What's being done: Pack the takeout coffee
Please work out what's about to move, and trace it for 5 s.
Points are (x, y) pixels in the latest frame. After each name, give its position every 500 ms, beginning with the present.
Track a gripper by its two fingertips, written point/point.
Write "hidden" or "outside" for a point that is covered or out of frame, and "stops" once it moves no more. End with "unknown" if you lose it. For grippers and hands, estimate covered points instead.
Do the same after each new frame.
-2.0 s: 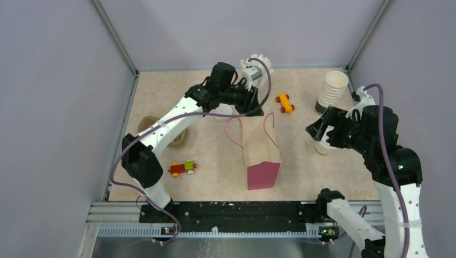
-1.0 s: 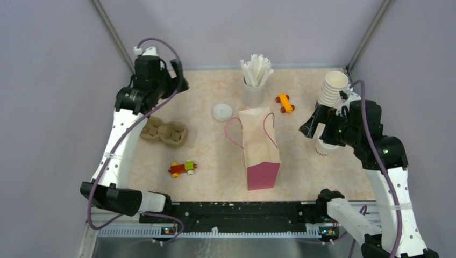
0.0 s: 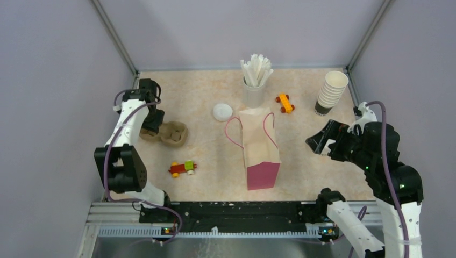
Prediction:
brown pulp cup carrier: (163, 132) (163, 132) (163, 132) (163, 131) (161, 129) (161, 123) (168, 100) (192, 78) (213, 70) (222, 76) (238, 88)
robot's left gripper: (156, 132)/(159, 123) (157, 131)/(161, 123) (157, 132)/(161, 123) (158, 134)/(162, 126) (157, 130)/(160, 124) (153, 124)/(157, 119) (161, 106)/(166, 100) (192, 77)/(198, 72) (209, 66)/(213, 61) (216, 75)/(219, 70) (234, 89)/(238, 84)
robot's right gripper: (307, 138)/(327, 144) (309, 140)/(329, 147) (309, 138)/(328, 146) (309, 138)/(328, 145) (309, 138)/(328, 145) (308, 138)/(328, 145) (304, 131)/(322, 137) (297, 114)/(313, 119) (280, 119)/(296, 120) (259, 123)/(278, 121) (265, 123)/(280, 122)

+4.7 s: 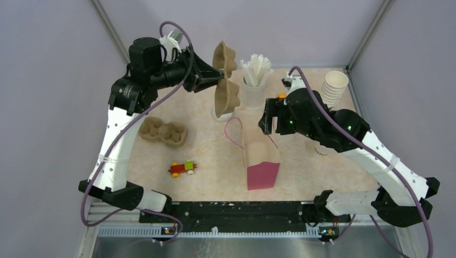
brown pulp cup carrier: (226, 79) (248, 96) (260, 115) (263, 125) (264, 127) (263, 128) (261, 129) (260, 132) (260, 137) stops
robot's left gripper: (221, 79)/(224, 74) (246, 96)/(250, 91) (257, 114)/(262, 109) (253, 124)/(259, 120) (254, 123)/(261, 119) (258, 128)/(265, 125) (256, 124)/(263, 122) (256, 133)/(264, 131) (255, 137)/(263, 136) (256, 139)/(264, 138) (255, 140)/(263, 139)
robot's right gripper: (260, 123)/(279, 121) (268, 125)/(278, 125) (272, 126)/(275, 126) (274, 127)/(274, 127) (275, 129)/(275, 129) stops

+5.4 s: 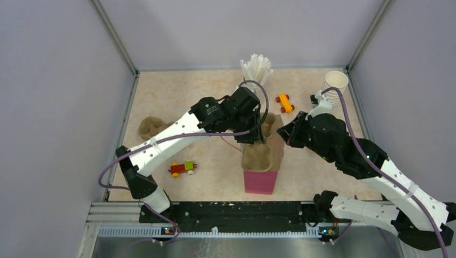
robot's right gripper: (278, 129)/(278, 129) (279, 131)/(279, 131) (280, 130)/(280, 130) (281, 131)/(283, 132) (293, 136)/(293, 136) (290, 136)/(290, 136) stops

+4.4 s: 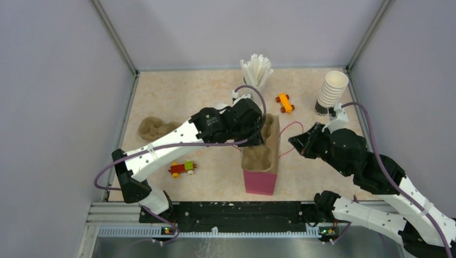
brown pulp cup carrier: (260, 143) (259, 146) (258, 150) (256, 153) (255, 155) (257, 156) (263, 159) (266, 160) (266, 160) (266, 160) (259, 159)
paper bag with pink sides and handles: (260, 154) (259, 155) (258, 156) (258, 158) (258, 158) (260, 158) (267, 157) (270, 156) (270, 156) (270, 156) (262, 152)
robot's left gripper: (255, 143)/(263, 142) (254, 144)/(262, 144) (252, 151)/(260, 151) (250, 155)/(258, 155) (251, 151)/(261, 151) (250, 136)/(274, 135) (227, 116)/(251, 116) (226, 105)/(246, 112) (257, 102)/(266, 116) (269, 113)/(270, 115) (254, 115)/(254, 115)
robot's right gripper: (289, 138)/(289, 138) (288, 137)/(288, 137) (288, 138)/(288, 138) (288, 138)/(288, 138) (288, 138)/(288, 138) (288, 138)/(288, 138) (288, 136)/(288, 136) (278, 134)/(278, 134) (278, 136)/(290, 130) (289, 134)/(304, 129) (300, 128)/(314, 130)

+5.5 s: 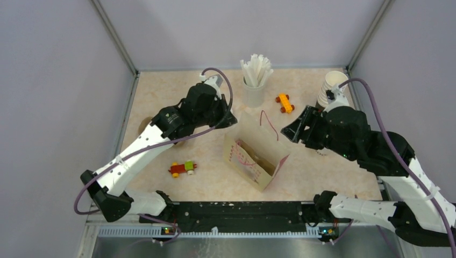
brown pulp cup carrier: (254, 159) (254, 160) (253, 158) (259, 148) (265, 142) (261, 143) (256, 144) (256, 145) (257, 149) (261, 153) (262, 153)
paper bag with pink sides and handles: (256, 152) (257, 153) (257, 152) (260, 144) (261, 142) (261, 140) (257, 145) (257, 146) (259, 150) (264, 156) (264, 153)
robot's left gripper: (236, 120)/(237, 120) (221, 122)/(242, 121) (220, 125)/(237, 133) (229, 116)/(242, 123) (222, 116)/(242, 123) (220, 129)/(236, 137) (224, 122)/(239, 130) (223, 132)/(236, 138) (222, 131)/(239, 137) (226, 131)/(243, 133) (229, 140)/(243, 145)
robot's right gripper: (283, 130)/(296, 134) (285, 149)/(294, 157) (280, 149)/(282, 152) (283, 139)/(283, 139) (294, 134)/(294, 134) (289, 137)/(289, 137) (289, 137)/(289, 137) (288, 137)/(288, 137) (285, 137)/(285, 137) (298, 136)/(298, 136) (298, 132)/(298, 132)

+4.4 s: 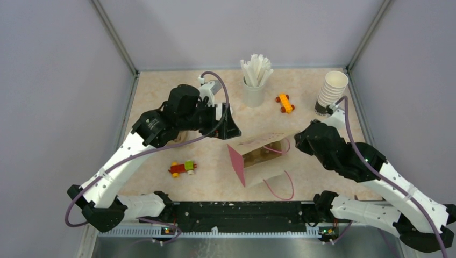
brown pulp cup carrier: (261, 153) (262, 153) (262, 152) (263, 152) (263, 152) (270, 139) (265, 141) (260, 144) (255, 150) stops
paper bag with pink sides and handles: (264, 157) (264, 154) (265, 151) (267, 148) (267, 147) (270, 135) (267, 140) (264, 145) (260, 148) (256, 151) (256, 157)
robot's left gripper: (224, 129)/(241, 132) (230, 138)/(244, 143) (230, 147)/(244, 147) (239, 154)/(252, 152) (242, 140)/(246, 140) (244, 130)/(244, 130) (243, 127)/(243, 127) (240, 130)/(240, 130) (233, 141)/(233, 141) (230, 149)/(230, 149) (230, 146)/(230, 146)
robot's right gripper: (296, 135)/(296, 135) (298, 133)/(298, 133) (297, 130)/(297, 130) (297, 129)/(297, 129) (295, 130)/(295, 130) (292, 120)/(299, 122) (299, 113)/(317, 119) (316, 110)/(339, 121) (323, 127)/(343, 139) (322, 126)/(343, 135) (324, 130)/(344, 138)

